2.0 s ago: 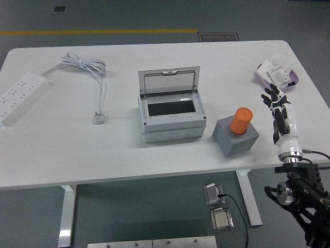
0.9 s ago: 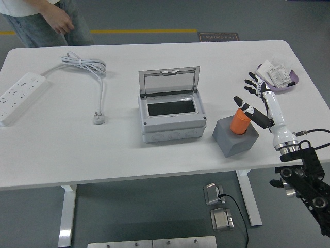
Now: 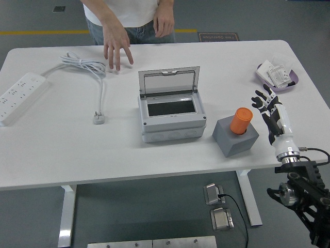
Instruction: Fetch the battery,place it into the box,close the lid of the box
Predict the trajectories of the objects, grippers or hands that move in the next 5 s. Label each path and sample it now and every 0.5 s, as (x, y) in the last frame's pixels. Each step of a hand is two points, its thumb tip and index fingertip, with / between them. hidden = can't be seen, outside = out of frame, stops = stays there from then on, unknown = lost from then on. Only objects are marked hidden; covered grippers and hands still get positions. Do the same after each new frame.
white and black robot hand: (257, 99)/(265, 85) (236, 100)/(246, 84) (234, 103)/(244, 87) (231, 105)/(240, 89) (232, 108)/(238, 92) (230, 110)/(235, 95) (230, 111)/(232, 97) (232, 110)/(232, 101) (233, 110)/(231, 104) (233, 109)/(230, 105) (231, 101)/(228, 98)
human hand on the left: (132, 64)/(119, 70) (142, 51)/(129, 68) (144, 51)/(130, 71) (144, 51)/(130, 71) (144, 51)/(130, 71) outside outside outside (136, 46)/(133, 67) (135, 48)/(132, 68) (135, 49)/(132, 70)
human hand on the right: (156, 32)/(157, 36) (190, 51)/(207, 71) stops

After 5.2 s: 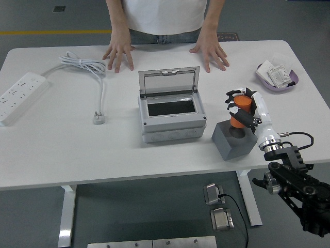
orange cylindrical battery: (240, 112) (218, 103) (193, 98) (178, 101) (172, 100) (177, 98) (179, 102) (179, 105) (179, 107) (177, 109) (169, 110)
white and black robot hand: (230, 97)/(227, 94) (203, 94)/(199, 91) (176, 97)/(171, 94) (161, 102)/(156, 100) (156, 101)/(152, 100) (161, 101)/(157, 99) (163, 105)/(159, 102) (165, 110)/(158, 103) (159, 116)/(155, 101) (148, 115)/(150, 95) (146, 94)/(149, 73)
human hand on the left: (135, 49)/(132, 70) (141, 53)/(140, 70) (153, 63)/(155, 77) (157, 69)/(160, 87) (159, 70)/(162, 88) stops
human hand on the right: (190, 51)/(208, 72) (184, 54)/(197, 71) (173, 63)/(177, 75) (171, 69)/(174, 85) (172, 69)/(176, 87) stops

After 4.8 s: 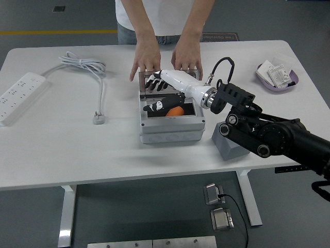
orange cylindrical battery: (173, 110) (165, 110) stops
transparent hinged box lid: (169, 83) (169, 83) (169, 83) (169, 84) (170, 91) (171, 102) (171, 105) stops
white and black robot hand: (144, 109)/(145, 87) (149, 72)/(154, 52) (160, 75)/(166, 57) (162, 88)/(167, 70) (158, 102)/(161, 81) (159, 115)/(162, 93) (172, 109)/(176, 87) (197, 92)/(203, 71) (221, 79)/(230, 62) (245, 85)/(254, 71) (263, 120)/(269, 112)
human hand on the left: (160, 70)/(162, 89) (160, 70)/(162, 89) (160, 70)/(162, 89) (160, 70)/(162, 89) (160, 69)/(162, 88) (154, 65)/(156, 82) (130, 46)/(126, 56) (64, 10)/(60, 13) outside outside outside
human hand on the right: (173, 68)/(175, 88) (173, 68)/(175, 89) (173, 68)/(175, 89) (173, 68)/(175, 89) (172, 68)/(175, 87) (172, 68)/(175, 86) (171, 70)/(175, 88) (116, 41)/(120, 52) (40, 48)/(49, 52) outside outside

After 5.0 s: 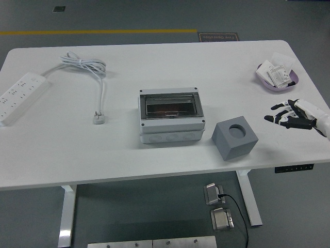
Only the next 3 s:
gray cube with round hole: (235, 138) (235, 138) (234, 138) (234, 138) (231, 133) (229, 129) (229, 128)
white and black robot hand: (265, 118)/(271, 109) (241, 147)/(242, 151) (231, 143)/(224, 147) (226, 137)/(218, 141) (224, 130)/(217, 133) (227, 123)/(222, 125) (229, 121)/(224, 120)

